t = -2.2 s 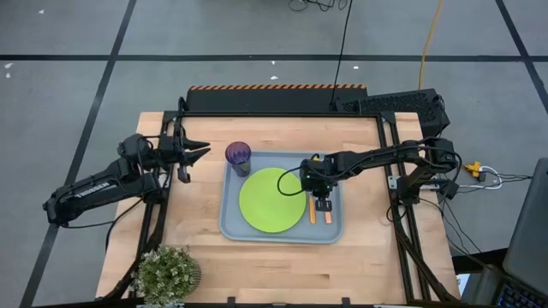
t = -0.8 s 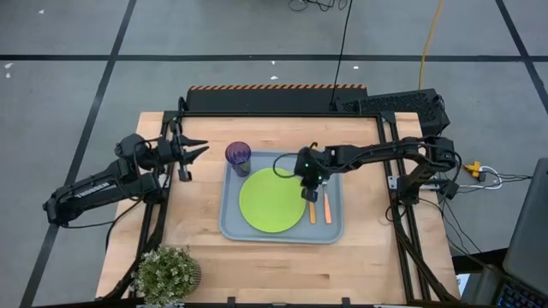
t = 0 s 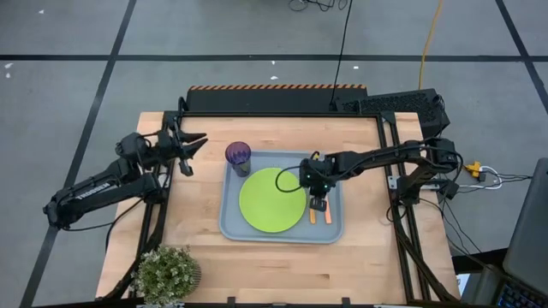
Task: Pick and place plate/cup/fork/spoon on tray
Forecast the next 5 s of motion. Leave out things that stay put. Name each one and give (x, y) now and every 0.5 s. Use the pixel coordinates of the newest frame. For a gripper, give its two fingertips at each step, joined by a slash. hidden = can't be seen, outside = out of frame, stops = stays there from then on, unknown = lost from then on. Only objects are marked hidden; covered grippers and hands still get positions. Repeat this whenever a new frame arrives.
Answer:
robot's right gripper: (308, 194)/(308, 194) (307, 196)/(307, 196) (307, 203)/(307, 203) (308, 205)/(308, 205) (308, 205)/(308, 205) (308, 207)/(308, 207) (310, 207)/(310, 207) (310, 209)/(309, 206) (313, 213)/(308, 206) stops

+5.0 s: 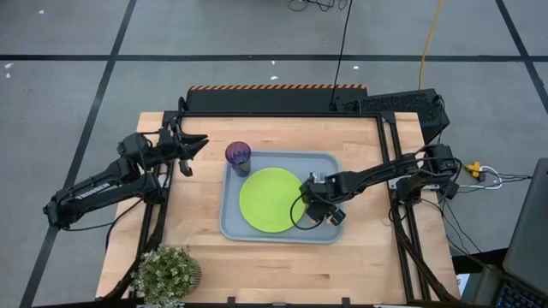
robot's left gripper: (208, 136)/(209, 140) (208, 136)/(209, 140) (208, 136)/(209, 140) (207, 135)/(208, 140) (203, 142)/(204, 146) (205, 150)/(205, 150) (205, 155)/(205, 155) (192, 157)/(192, 157) (195, 160)/(195, 160) (191, 170)/(191, 170) (197, 172)/(197, 173)
robot's right gripper: (314, 212)/(308, 205) (313, 212)/(307, 205) (314, 205)/(309, 196) (320, 189)/(321, 179) (339, 169)/(339, 168) (345, 174)/(345, 174) (355, 172)/(355, 172) (358, 174)/(358, 174) (354, 177)/(354, 177) (350, 181)/(350, 181) (355, 181)/(355, 181)

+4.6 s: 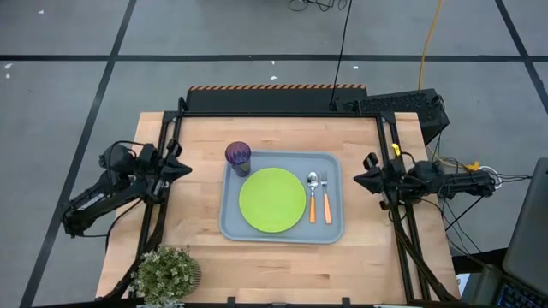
robot's left gripper: (192, 170)/(191, 171) (197, 172)/(197, 172) (198, 165)/(197, 165) (198, 166)/(198, 167) (198, 165)/(197, 165) stops
robot's right gripper: (354, 179)/(354, 179) (355, 181)/(355, 181) (355, 180)/(355, 180) (347, 176)/(347, 176) (342, 180)/(342, 180) (339, 179)/(339, 179) (330, 189)/(330, 189) (331, 202)/(331, 202) (324, 232)/(324, 232) (321, 246)/(321, 246) (324, 252)/(324, 252)

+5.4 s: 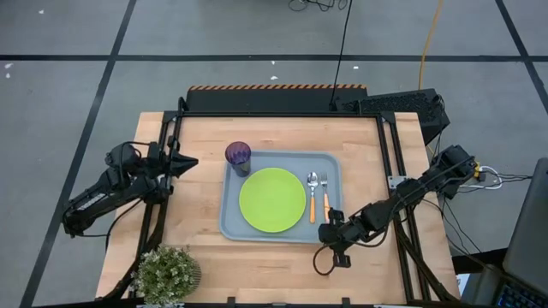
robot's left gripper: (199, 161)/(198, 162) (199, 161)/(198, 163) (199, 161)/(199, 163) (199, 161)/(199, 163) (199, 161)/(199, 163) (200, 164)/(200, 166) (204, 164)/(204, 166) (208, 160)/(208, 161) (210, 161)/(210, 162) stops
robot's right gripper: (324, 246)/(324, 246) (324, 247)/(324, 247) (325, 246)/(325, 246) (327, 245)/(327, 245) (317, 231)/(317, 231) (333, 206)/(333, 206) (340, 195)/(340, 195) (342, 192)/(342, 192) stops

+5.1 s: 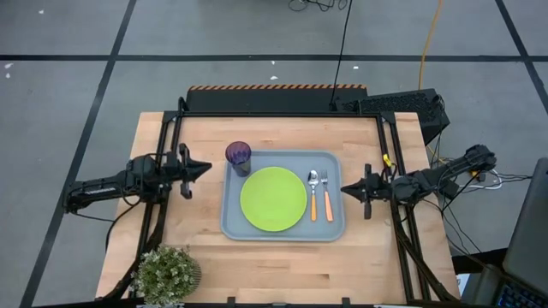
robot's left gripper: (212, 165)/(212, 167) (212, 167)/(212, 169) (213, 168)/(213, 170) (214, 171)/(214, 173) (213, 172)/(213, 174) (213, 180)/(213, 182) stops

